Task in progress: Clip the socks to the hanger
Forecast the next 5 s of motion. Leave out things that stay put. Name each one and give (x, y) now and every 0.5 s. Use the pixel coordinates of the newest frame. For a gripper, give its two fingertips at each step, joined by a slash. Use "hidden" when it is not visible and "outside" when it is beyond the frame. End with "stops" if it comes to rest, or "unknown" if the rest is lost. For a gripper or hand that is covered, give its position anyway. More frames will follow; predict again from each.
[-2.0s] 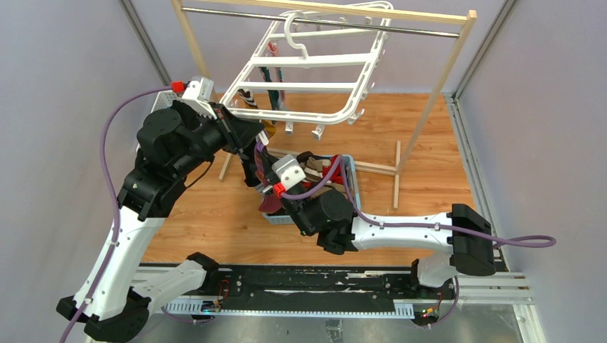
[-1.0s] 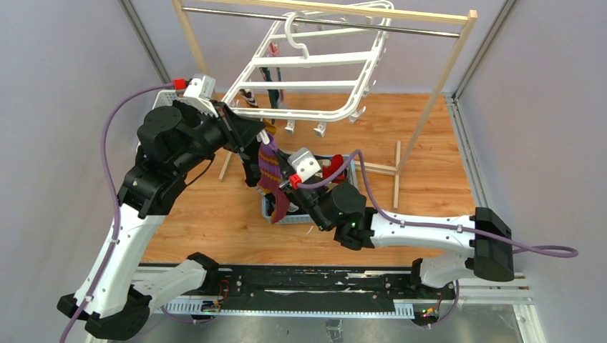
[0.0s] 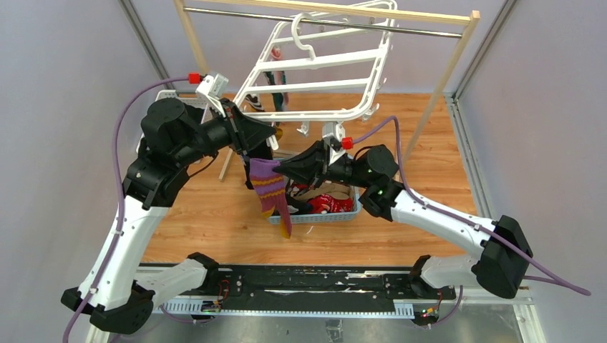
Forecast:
purple and orange striped sock: (271, 192) (273, 183) (273, 180) (274, 179) (275, 179) (278, 180) (286, 174) (285, 173) (273, 173) stops
robot's left gripper: (274, 128)/(275, 129) (276, 127)/(276, 128) (275, 127)/(276, 128) (276, 127)/(277, 128) (277, 128)/(278, 128) (278, 128)/(279, 129) (278, 133)/(279, 133) (267, 129)/(279, 137) (260, 130)/(272, 136) (265, 144)/(276, 151) (265, 146)/(275, 154)
robot's right gripper: (273, 166)/(274, 165) (277, 155)/(277, 154) (279, 152)/(279, 151) (278, 155)/(278, 154) (280, 147)/(280, 146) (283, 144)/(284, 144) (287, 137)/(287, 136) (286, 137)/(286, 136) (286, 149)/(291, 140) (294, 156)/(310, 145) (296, 138)/(319, 129)

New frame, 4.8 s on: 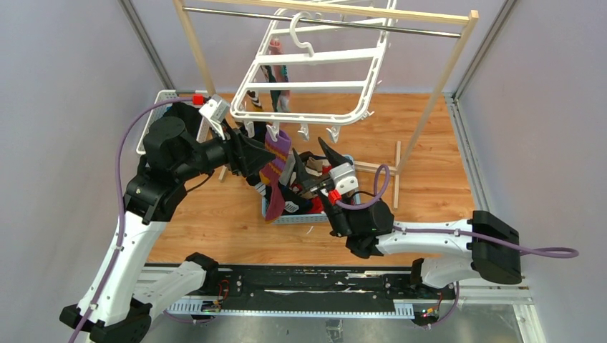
robot's left gripper: (265, 146)/(275, 154) (265, 146)/(275, 154) (264, 145)/(274, 153) (264, 145)/(274, 153) (263, 143)/(272, 151) (262, 141)/(274, 151) (266, 129)/(281, 141) (269, 123)/(283, 137) (272, 123)/(285, 132) (277, 124)/(285, 130) (278, 123)/(280, 124)
robot's right gripper: (293, 146)/(316, 136) (294, 135)/(318, 126) (291, 135)/(311, 127) (289, 131)/(302, 126) (290, 132)/(297, 129) (294, 130)/(299, 128) (281, 138)/(286, 135) (274, 140)/(278, 138) (272, 140)/(276, 138) (271, 141)/(275, 139) (268, 147)/(280, 140)

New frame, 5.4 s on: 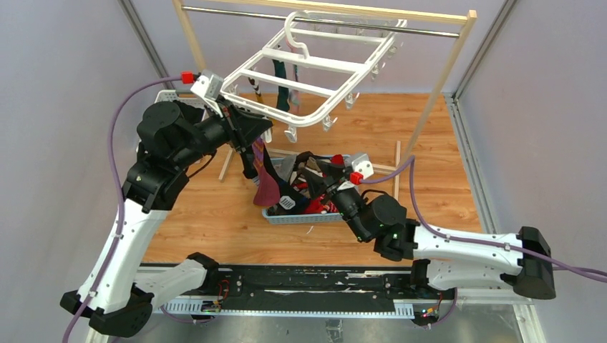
white plastic clip hanger: (312, 68) (304, 69) stops
purple and orange striped sock: (264, 171) (247, 159) stops
brown and cream striped sock: (312, 171) (312, 171) (312, 171) (312, 171) (307, 170) (302, 170) (288, 195) (274, 207) (266, 190) (270, 182) (259, 191)
robot's left gripper: (268, 119)/(270, 120) (248, 109)/(250, 110) (250, 119)/(253, 120) (251, 119)/(253, 120) (252, 119)/(254, 120) (258, 124)/(260, 125) (260, 124)/(262, 125) (261, 124)/(263, 125) (263, 127)/(265, 127) stops
robot's right gripper: (303, 166)/(315, 159) (328, 178)/(340, 174) (314, 164)/(327, 160) (316, 166)/(320, 165) (320, 150)/(320, 150) (305, 165)/(306, 165) (295, 180)/(295, 180) (267, 189)/(267, 189) (264, 166)/(264, 165) (272, 153)/(272, 152) (254, 170)/(254, 169)

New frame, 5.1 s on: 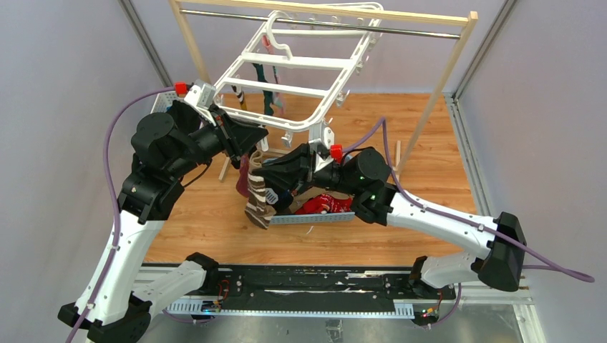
brown and cream striped sock: (258, 191) (265, 176) (276, 181) (271, 185) (268, 183) (269, 181) (269, 181) (269, 179) stops
robot's right gripper: (252, 169)/(252, 168) (269, 151)/(270, 151) (275, 149)/(276, 148) (268, 157)/(269, 157) (269, 156)/(270, 155) (270, 153)/(270, 153) (270, 152)/(270, 151) (271, 147)/(272, 147) (273, 143)/(273, 143) (271, 144)/(272, 144) (272, 150)/(277, 141)

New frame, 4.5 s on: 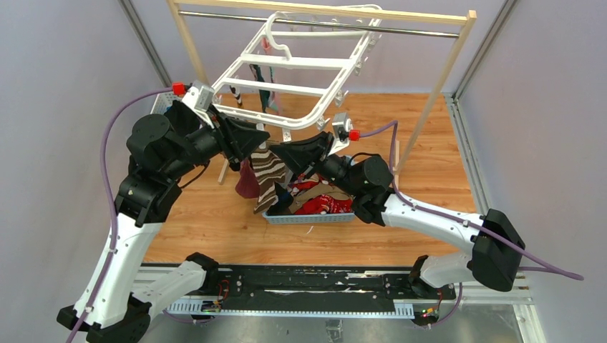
robot's left gripper: (261, 127)/(269, 133) (258, 128)/(268, 135) (259, 130)/(267, 136) (259, 135)/(267, 141) (258, 136)/(266, 142) (265, 148)/(273, 154) (265, 140)/(272, 145) (263, 131)/(272, 135) (266, 132)/(270, 134) stops
robot's right gripper: (271, 144)/(272, 144) (272, 149)/(277, 140) (290, 151)/(300, 138) (275, 148)/(287, 133) (278, 143)/(281, 139) (276, 146)/(279, 141) (264, 143)/(268, 139) (263, 145)/(267, 141) (258, 155)/(270, 144) (273, 158)/(282, 146) (286, 144)/(292, 135)

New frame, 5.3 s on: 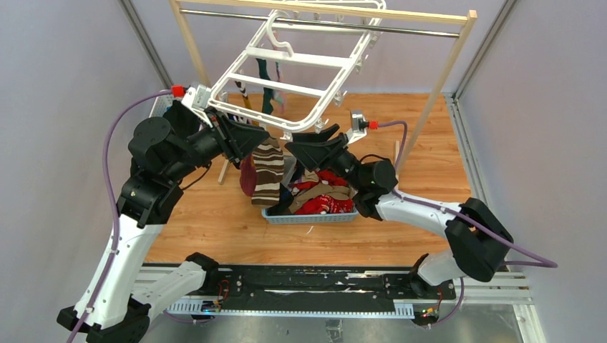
purple and orange striped sock: (248, 162) (248, 162) (248, 162) (248, 162) (248, 162) (248, 162) (243, 159) (235, 154) (230, 152) hidden hidden
brown and cream striped sock: (267, 172) (267, 172) (266, 172) (266, 172) (266, 172) (266, 172) (259, 170) (247, 165) (239, 160) stops
robot's left gripper: (264, 129)/(268, 131) (264, 129)/(268, 131) (264, 129)/(268, 131) (263, 129)/(268, 131) (263, 129)/(267, 131) (262, 129)/(266, 131) (249, 136)/(258, 142) (246, 131)/(259, 138) (250, 129)/(259, 133) (249, 127)/(250, 127) (230, 117)/(232, 118)
robot's right gripper: (287, 142)/(288, 134) (288, 140)/(285, 133) (282, 141)/(279, 135) (278, 136)/(276, 132) (274, 143)/(272, 137) (278, 142)/(277, 139) (261, 152)/(263, 148) (246, 148)/(251, 144) (246, 147)/(250, 144) (262, 168)/(278, 154) (331, 160)/(349, 154)

